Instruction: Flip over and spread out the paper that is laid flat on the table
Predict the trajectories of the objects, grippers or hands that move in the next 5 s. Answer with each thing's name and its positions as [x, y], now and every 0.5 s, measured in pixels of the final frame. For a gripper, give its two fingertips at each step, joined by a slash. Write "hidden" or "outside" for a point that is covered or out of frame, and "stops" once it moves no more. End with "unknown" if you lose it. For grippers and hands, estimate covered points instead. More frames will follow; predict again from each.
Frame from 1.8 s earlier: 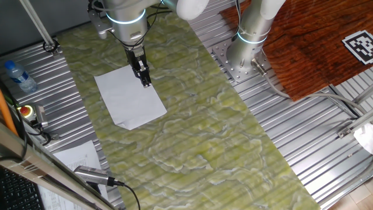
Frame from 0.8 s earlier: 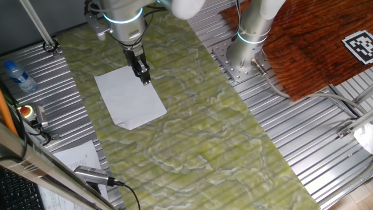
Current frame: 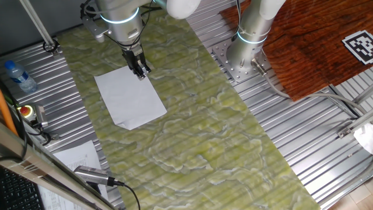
gripper: [141, 78]/[140, 77] [140, 77]/[140, 77] [141, 77]/[141, 77] [140, 77]/[140, 77] [141, 77]/[141, 77] [141, 78]/[141, 78] [141, 79]/[141, 79] [141, 79]/[141, 79] [141, 79]/[141, 79] [141, 79]/[141, 79] [136, 84]/[136, 84]

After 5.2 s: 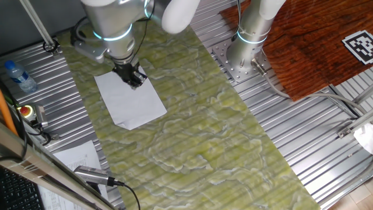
gripper: [134, 86]/[134, 86] [132, 93]/[132, 93] [136, 102]/[136, 102] [134, 112]/[134, 112] [129, 117]/[129, 117] [130, 117]/[130, 117] [131, 117]/[130, 117] [129, 116]/[124, 116] [126, 120]/[121, 120] [121, 123]/[116, 125] [123, 122]/[113, 125]

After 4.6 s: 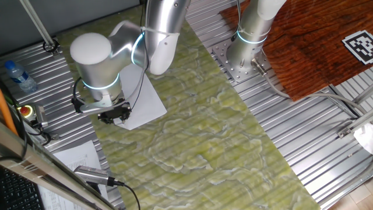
gripper: [121, 123]/[116, 124] [123, 122]/[113, 125] [125, 123]/[115, 126] [126, 123]/[117, 127] [126, 124]/[117, 127] [128, 125]/[119, 129] [128, 125]/[120, 129] [125, 127]/[122, 128] [123, 127]/[123, 127] [117, 122]/[117, 122] [111, 114]/[111, 114]

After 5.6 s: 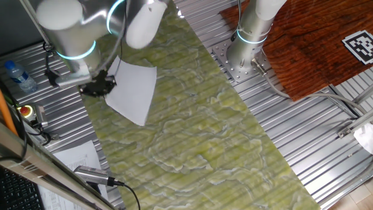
white paper sheet: [129, 89] [129, 85] [128, 82] [128, 80] [128, 79] [127, 80] [123, 76] [112, 67] [100, 64] [103, 78] [107, 88]
gripper: [104, 97]/[104, 97] [103, 84]/[103, 84] [106, 76]/[106, 76] [109, 73]/[109, 73] [110, 72]/[110, 72] [110, 72]/[110, 72] [103, 61]/[103, 61] [92, 47]/[92, 47] [86, 49]/[86, 49] [89, 61]/[89, 61] [92, 74]/[92, 74]

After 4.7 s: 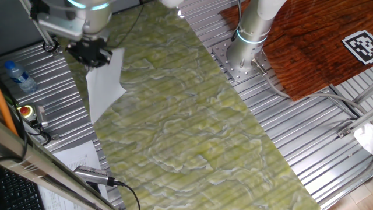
white paper sheet: [105, 83] [107, 92] [107, 91] [108, 85] [107, 78] [105, 78] [102, 84] [100, 92] [101, 93] [103, 94] [108, 96]
gripper: [90, 68]/[90, 68] [93, 76]/[93, 76] [94, 77]/[94, 77] [93, 73]/[93, 73] [86, 62]/[86, 62] [86, 54]/[86, 54] [86, 60]/[86, 60] [88, 74]/[88, 74] [90, 77]/[90, 77] [92, 81]/[92, 81] [99, 86]/[99, 86]

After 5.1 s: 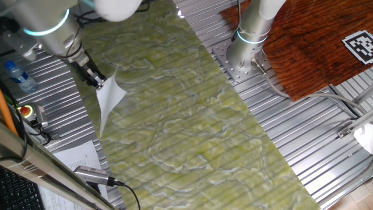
white paper sheet: [109, 97] [115, 96] [120, 94] [123, 99] [128, 101] [133, 104] [136, 103] [138, 102] [140, 101] stops
gripper: [100, 87]/[100, 87] [107, 91]/[107, 91] [114, 98]/[114, 98] [122, 106]/[122, 106] [129, 111]/[129, 111] [134, 114]/[134, 114] [137, 116]/[137, 116] stops

